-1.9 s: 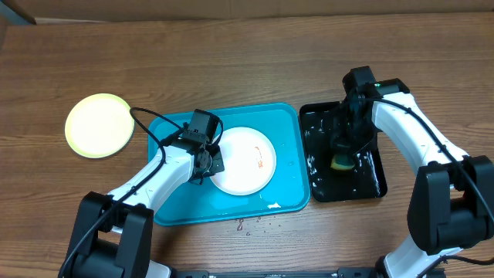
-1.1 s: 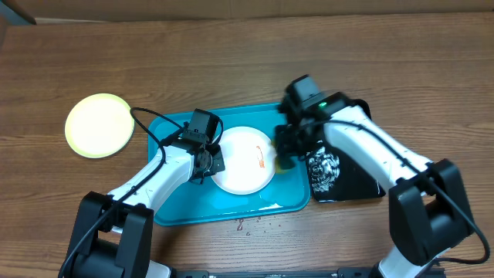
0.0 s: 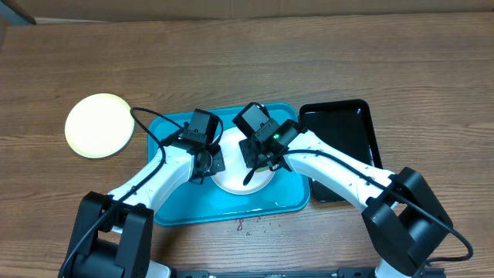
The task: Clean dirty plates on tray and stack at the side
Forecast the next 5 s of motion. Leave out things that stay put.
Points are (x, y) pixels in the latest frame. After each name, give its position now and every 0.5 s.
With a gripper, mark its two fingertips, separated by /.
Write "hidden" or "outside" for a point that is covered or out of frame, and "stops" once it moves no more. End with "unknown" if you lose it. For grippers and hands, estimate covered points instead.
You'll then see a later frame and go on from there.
white plate: (242, 161) (242, 161) (242, 161) (241, 161) (241, 161) (240, 161) (238, 161) (238, 153) (248, 136) (250, 134) (235, 129)
green and yellow sponge: (261, 158) hidden (256, 156) (240, 160) (241, 142) (272, 138) (312, 147) (341, 152) stops
robot's left gripper: (209, 166)/(209, 166) (209, 166)/(209, 166) (209, 166)/(209, 166) (206, 166)/(207, 166) (207, 166)/(207, 166) (207, 166)/(207, 166) (207, 166)/(208, 166) (197, 150)/(197, 150) (214, 135)/(214, 135) (226, 134)/(226, 134) (210, 128)/(210, 128)
robot's right gripper: (250, 153)/(271, 146) (263, 154)/(263, 154) (264, 157)/(264, 157) (247, 160)/(247, 160) (240, 149)/(240, 149) (324, 134)/(324, 134) (337, 150)/(352, 152) (324, 129)/(360, 133) stops

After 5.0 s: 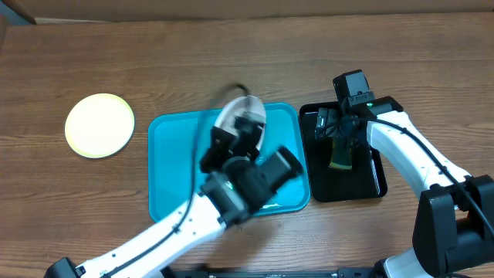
white plate: (239, 130) (171, 118) (96, 119) (96, 124) stops
robot's left gripper: (213, 129)/(214, 129) (131, 129)/(131, 129) (67, 142)/(67, 142) (67, 148)/(77, 133) (104, 117)/(128, 94) (122, 111)/(147, 91) stops
robot's right gripper: (323, 127)/(359, 131) (323, 127)/(359, 131) (323, 127)/(359, 131) (323, 127)/(359, 131) (323, 127)/(359, 131) (323, 127)/(359, 131) (323, 127)/(359, 131) (323, 125)/(359, 129) (350, 100)/(394, 105) (443, 150)/outside (399, 158)/(446, 145)

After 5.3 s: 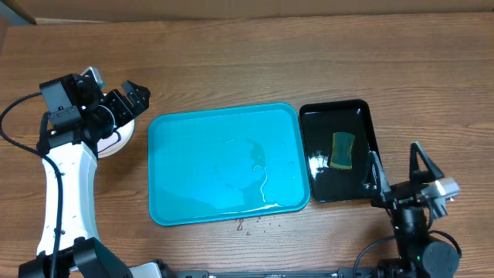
robot's left gripper: (122, 112)/(147, 91) (122, 112)/(147, 91) (122, 112)/(147, 91) (122, 112)/(147, 91) (117, 94)/(151, 81) (123, 131)/(168, 136) (167, 190)/(200, 191) (150, 170)/(187, 173) (137, 149)/(180, 160) (150, 163)/(188, 164) (147, 161)/(188, 165)
robot's right gripper: (372, 153)/(412, 144) (358, 158)/(394, 156) stops

